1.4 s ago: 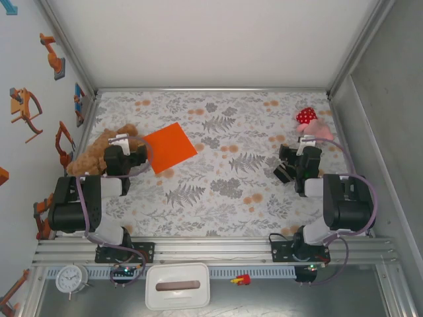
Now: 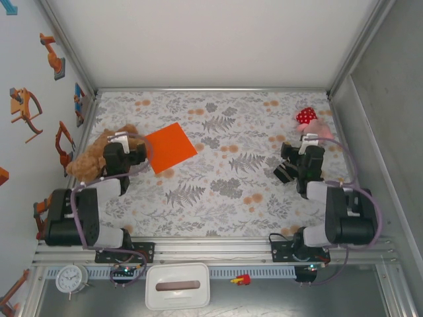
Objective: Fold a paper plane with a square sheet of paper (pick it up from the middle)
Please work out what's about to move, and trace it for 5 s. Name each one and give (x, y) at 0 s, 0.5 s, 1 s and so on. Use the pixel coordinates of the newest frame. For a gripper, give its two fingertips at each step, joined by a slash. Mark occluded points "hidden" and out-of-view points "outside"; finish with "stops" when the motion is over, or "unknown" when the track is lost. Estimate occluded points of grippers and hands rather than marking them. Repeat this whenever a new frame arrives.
orange paper sheet: (169, 148) (169, 148) (169, 148) (169, 148) (194, 158) (202, 166) (211, 174) (216, 179) (216, 178) stops
robot's left gripper: (117, 146)/(140, 145) (119, 131)/(140, 122) (163, 142)/(180, 134) (173, 146)/(187, 140) (198, 158)/(210, 156) (219, 178)/(229, 177) (199, 177)/(209, 173) (200, 179)/(209, 174) (199, 179)/(210, 174) (202, 177)/(216, 170) (202, 178)/(215, 172)
robot's right gripper: (288, 143)/(311, 146) (291, 122)/(311, 132) (266, 137)/(280, 148) (257, 141)/(271, 152) (255, 142)/(268, 152) (253, 148)/(264, 156) (232, 169)/(239, 172) (230, 174)/(237, 177) (229, 175)/(235, 177) (227, 174)/(233, 177) (219, 175)/(223, 178)

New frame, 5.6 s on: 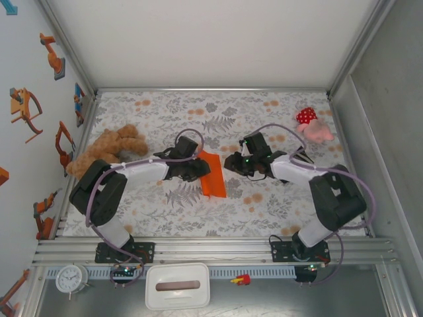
orange paper sheet: (212, 174) (212, 145) (214, 135) (215, 138) (218, 140) (240, 145) (239, 169) (223, 172) (228, 172) (221, 169) (224, 170)
robot's left gripper: (204, 174)/(209, 172) (207, 145)/(211, 144) (210, 136)/(212, 133) (210, 139)/(212, 136) (207, 141)/(211, 138) (177, 155)/(193, 145) (164, 166)/(181, 156) (174, 174)/(189, 165) (189, 174)/(202, 167) (191, 169)/(205, 160) (201, 173)/(215, 165)
robot's right gripper: (225, 166)/(230, 168) (228, 140)/(234, 147) (224, 136)/(227, 143) (224, 136)/(225, 139) (226, 138)/(227, 138) (246, 141)/(246, 141) (231, 157)/(231, 157) (214, 167)/(215, 167) (214, 166)/(214, 166) (218, 162)/(218, 162) (226, 168)/(226, 168)

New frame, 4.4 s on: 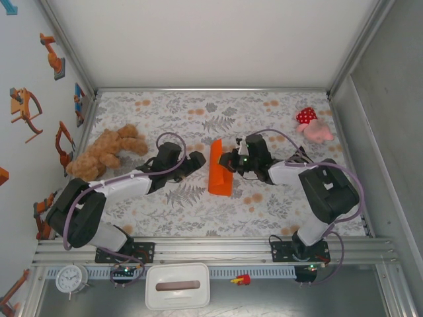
robot's left gripper: (190, 169)/(204, 161) (199, 173)/(213, 166) (212, 171)/(224, 167) (214, 173)/(224, 171) (216, 175)/(227, 172) (216, 175)/(223, 173) (214, 175)/(220, 174) stops
robot's right gripper: (217, 161)/(217, 162) (224, 167)/(224, 167) (230, 168)/(230, 168) (233, 174)/(233, 174) (232, 171)/(232, 171) (230, 170)/(230, 170) (238, 163)/(243, 166) (243, 164)/(248, 167) (240, 165)/(244, 167) (238, 164)/(242, 167) (235, 167)/(238, 168)

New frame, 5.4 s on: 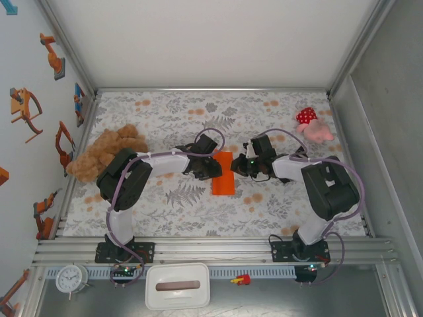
robot's left gripper: (214, 177)/(220, 176) (214, 177)/(220, 176) (214, 175)/(220, 174) (213, 158)/(218, 157) (221, 171)/(222, 171) (221, 175)/(222, 175) (211, 176)/(212, 175) (215, 166)/(216, 166) (214, 171)/(215, 170) (206, 164)/(207, 163) (215, 164)/(216, 163)

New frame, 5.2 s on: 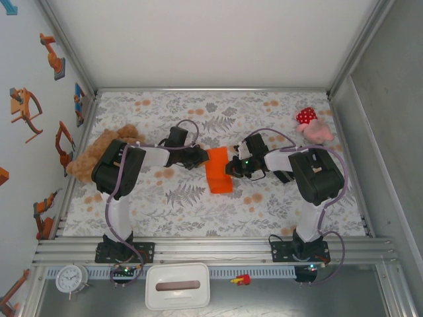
robot's left gripper: (208, 161)/(210, 160) (213, 159)/(215, 158) (216, 160)/(218, 159) (207, 151)/(209, 150) (201, 144)/(203, 143) (218, 168)/(220, 168) (215, 178)/(217, 177) (204, 180)/(206, 179) (217, 181)/(219, 181) (206, 186)/(208, 186) (216, 187)/(218, 186)

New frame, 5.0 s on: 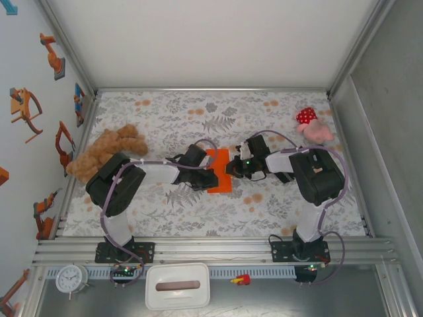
orange paper sheet: (218, 171) (225, 171) (228, 170) (228, 170) (227, 170) (227, 170) (227, 170) (227, 170) (227, 172) stops
robot's left gripper: (216, 187)/(218, 186) (204, 196)/(207, 196) (212, 174)/(219, 172) (222, 167)/(230, 164) (221, 166)/(228, 162) (219, 167)/(227, 162) (219, 167)/(227, 162) (219, 167)/(226, 162) (216, 164)/(222, 161) (218, 165)/(222, 163) (219, 165)/(221, 164)
robot's right gripper: (227, 175)/(227, 175) (226, 174)/(227, 174) (237, 157)/(241, 159) (245, 174)/(263, 184) (248, 175)/(258, 183) (238, 181)/(244, 187) (235, 183)/(239, 187) (236, 182)/(237, 183) (238, 185)/(238, 185) (238, 185)/(238, 186) (227, 177)/(227, 177)

